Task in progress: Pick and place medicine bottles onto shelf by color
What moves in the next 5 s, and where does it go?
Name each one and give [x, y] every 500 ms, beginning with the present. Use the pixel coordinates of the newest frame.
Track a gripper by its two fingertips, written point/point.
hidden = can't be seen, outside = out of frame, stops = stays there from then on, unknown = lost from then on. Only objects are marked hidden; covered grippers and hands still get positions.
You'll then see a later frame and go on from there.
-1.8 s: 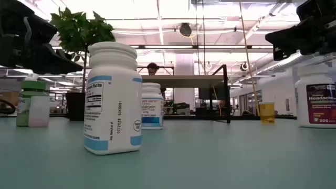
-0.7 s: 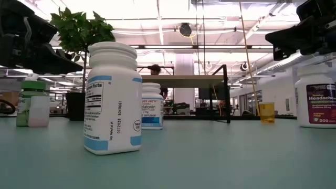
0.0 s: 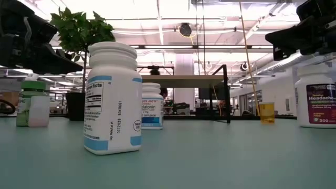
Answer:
robot's left gripper: [82, 69]/[81, 69] [82, 69]/[81, 69] [82, 69]/[81, 69] [86, 57]/[85, 56] [88, 22]/[87, 21] [91, 29]/[91, 28] [93, 46]/[93, 46] [93, 44]/[93, 43] [93, 51]/[93, 51] [93, 44]/[93, 44] [92, 46]/[93, 44]
robot's right gripper: [267, 47]/[267, 47] [267, 47]/[267, 47] [267, 47]/[267, 47] [258, 24]/[258, 25] [252, 25]/[253, 33] [290, 38]/[286, 47] [275, 43]/[267, 49] [265, 49]/[257, 55] [305, 48]/[291, 58] [306, 58]/[294, 63] [317, 75]/[305, 77]

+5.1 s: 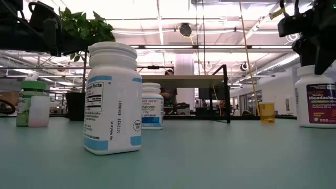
white headache medicine bottle with magenta label: [317, 96] [288, 68] [220, 41] [203, 57] [202, 61] [203, 64] [197, 65] stops
robot's left gripper: [92, 46]/[93, 44] [92, 46]/[93, 44] [92, 47]/[93, 44] [93, 50]/[93, 47] [93, 48]/[93, 46] [93, 47]/[93, 45] [93, 48]/[93, 46] [93, 48]/[93, 46] [93, 49]/[93, 46] [93, 40]/[93, 36] [92, 40]/[91, 36]
robot's right gripper: [317, 75]/[305, 77] [289, 44]/[281, 50] [218, 18]/[217, 20] [204, 43]/[205, 43] [204, 49]/[205, 50] [204, 53]/[205, 54] [202, 52]/[203, 53] [209, 35]/[211, 37] [225, 45]/[227, 46] [242, 35]/[240, 42] outside

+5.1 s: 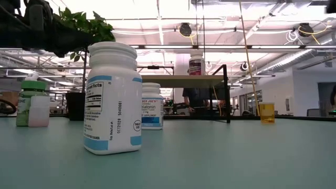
amber fish oil bottle with yellow cap: hidden hidden hidden hidden hidden hidden [226, 33] [211, 37] [201, 50] [204, 52] [206, 55]
robot's left gripper: [92, 40]/[91, 36] [92, 40]/[92, 38] [93, 47]/[92, 45] [93, 47]/[92, 45] [93, 43]/[92, 41] [93, 42]/[92, 40] [93, 42]/[92, 40] [93, 42]/[92, 40] [93, 44]/[92, 42] stops
robot's right gripper: outside outside outside outside outside [333, 24]/[314, 38] [250, 4]/[241, 14] [218, 18]/[213, 23] [207, 34]/[204, 35] [209, 36]/[207, 38] [209, 36]/[207, 38]

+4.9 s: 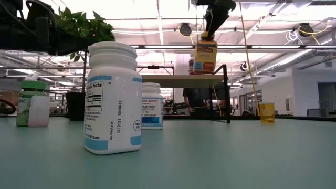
amber fish oil bottle with yellow cap: [205, 54] [207, 57] [207, 57] [207, 57] [207, 57] [207, 57] [207, 57] [205, 58] [203, 59] stops
robot's left gripper: [93, 45]/[92, 43] [93, 45]/[92, 43] [93, 47]/[92, 45] [93, 48]/[92, 46] [93, 51]/[92, 49] [92, 57]/[92, 54] [93, 52]/[92, 49] [93, 47]/[93, 44] [93, 45]/[93, 42] stops
robot's right gripper: [209, 36]/[207, 38] [209, 34]/[207, 35] [217, 15]/[217, 17] [220, 34]/[221, 35] [223, 35]/[222, 35] [223, 34]/[223, 34] [215, 48]/[215, 48] [211, 61]/[211, 61] [206, 62]/[206, 62] [207, 62]/[207, 62] [209, 55]/[209, 55]

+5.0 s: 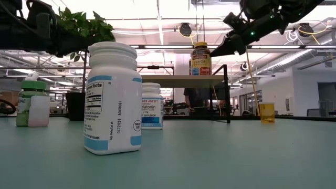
white melatonin bottle with blue label: [151, 106] [151, 106] [151, 106] [151, 106] [151, 106] [151, 106] [151, 106] [151, 106] [151, 106] [151, 106] [165, 87]
robot's right gripper: [209, 55]/[209, 55] [204, 58]/[204, 58] [201, 61]/[201, 61] [201, 59]/[201, 59] [201, 58]/[201, 58] [203, 53]/[203, 53] [230, 36]/[229, 39] [191, 39]/[187, 47] [147, 65]/[148, 72] [140, 82]/[143, 88] [143, 90]/[146, 92]

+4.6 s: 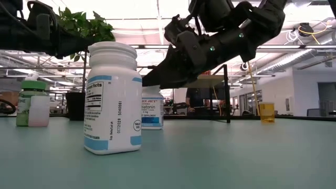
white melatonin bottle with blue label: [151, 106] [168, 82] [185, 59] [199, 53] [203, 61] stops
robot's left gripper: [93, 46]/[93, 43] [93, 46]/[93, 43] [93, 46]/[93, 43] [93, 45]/[93, 42] [93, 45]/[93, 42] [93, 45]/[93, 43] [93, 45]/[93, 43] [93, 46]/[93, 43] [94, 34]/[94, 30] [112, 59]/[113, 60] [123, 61]/[121, 61]
robot's right gripper: [140, 83]/[144, 88] [144, 89]/[146, 91] [182, 39]/[180, 42] [196, 43]/[195, 45] [200, 52]/[199, 53] [200, 53]/[199, 54] [201, 52]/[200, 52] [201, 38]/[200, 39] [201, 29]/[196, 35] [208, 42]/[205, 47] [202, 66]/[203, 67]

